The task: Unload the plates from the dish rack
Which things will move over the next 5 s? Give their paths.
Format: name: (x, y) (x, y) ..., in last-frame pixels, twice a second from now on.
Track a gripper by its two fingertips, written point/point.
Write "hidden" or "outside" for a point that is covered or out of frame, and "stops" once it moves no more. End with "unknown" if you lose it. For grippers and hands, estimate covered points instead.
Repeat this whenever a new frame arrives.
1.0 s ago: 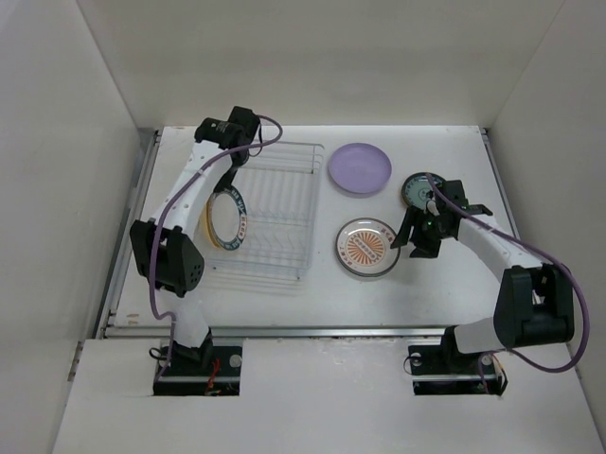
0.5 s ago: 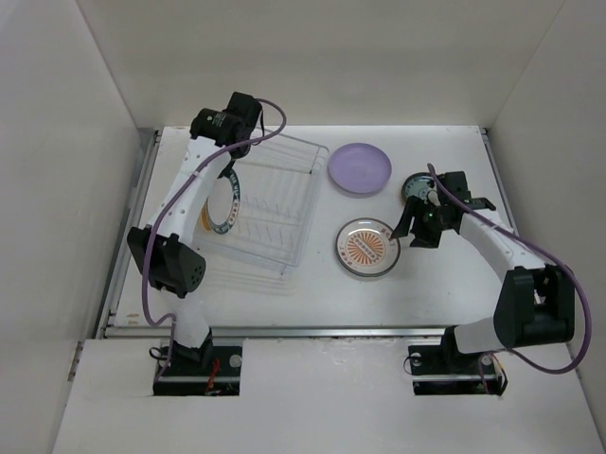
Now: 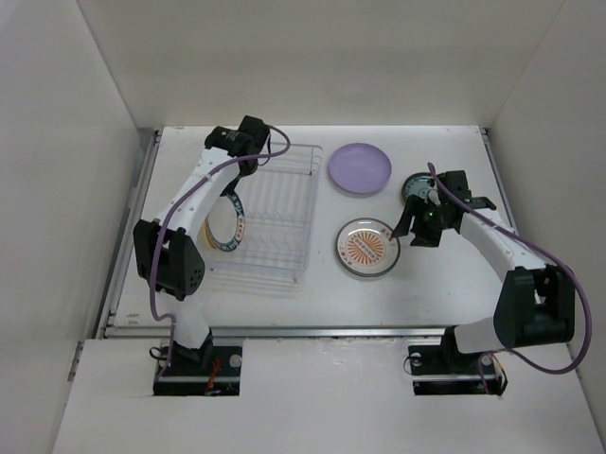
yellow plate: (218, 219) (212, 184) (222, 154) (267, 164) (312, 175) (333, 170) (359, 167) (366, 167) (360, 165) stops
white plate with green lettered rim: (225, 219) (225, 219) (225, 219) (225, 219) (225, 219) (225, 219) (225, 219) (225, 219) (225, 219) (230, 193) (253, 163)
robot's left gripper: (203, 190)/(207, 192) (207, 160)/(209, 162) (200, 105)/(203, 106) (256, 140)/(259, 140) (283, 164)/(285, 164) (258, 146)/(292, 147) (202, 173)/(235, 189) (194, 191)/(223, 206) (211, 206)/(223, 212) (221, 182)/(224, 183) (235, 150)/(239, 151)
robot's right gripper: (392, 236)/(410, 243) (392, 236)/(410, 243) (375, 218)/(394, 224) (345, 161)/(364, 163) (339, 175)/(341, 176) (357, 152)/(358, 152) (404, 156)/(404, 156) (386, 166)/(397, 174) (380, 167)/(394, 175) (385, 151)/(400, 158) (360, 167)/(382, 171)

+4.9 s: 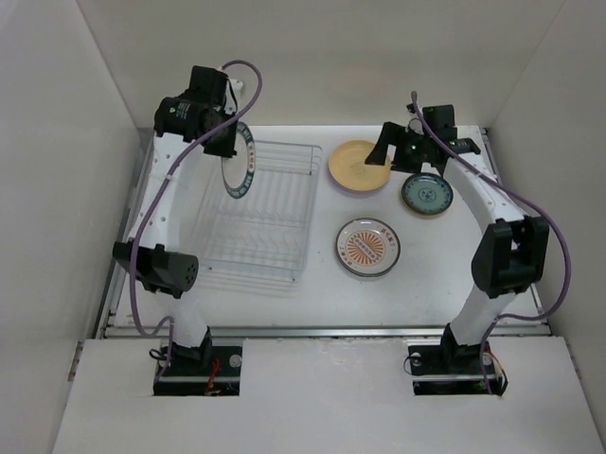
white plate with green lettered rim: (239, 160) (302, 175) (305, 183) (337, 179) (372, 224) (373, 242) (370, 246) (365, 245) stops
robot's left gripper: (227, 154)/(231, 155) (289, 168)/(292, 168) (293, 178)/(295, 178) (235, 167)/(271, 172) (179, 188)/(210, 191) (200, 201)/(203, 201) (195, 205)/(198, 205) (191, 208)/(197, 207) (162, 198)/(199, 192) (137, 179)/(179, 170) (135, 189)/(178, 179)
robot's right gripper: (366, 161)/(389, 167) (333, 186)/(349, 184) (330, 188)/(330, 188) (358, 187)/(358, 187) (395, 232)/(395, 232) (390, 250)/(400, 257) (389, 252)/(402, 260) (391, 233)/(407, 241) (514, 141)/(547, 171) outside outside

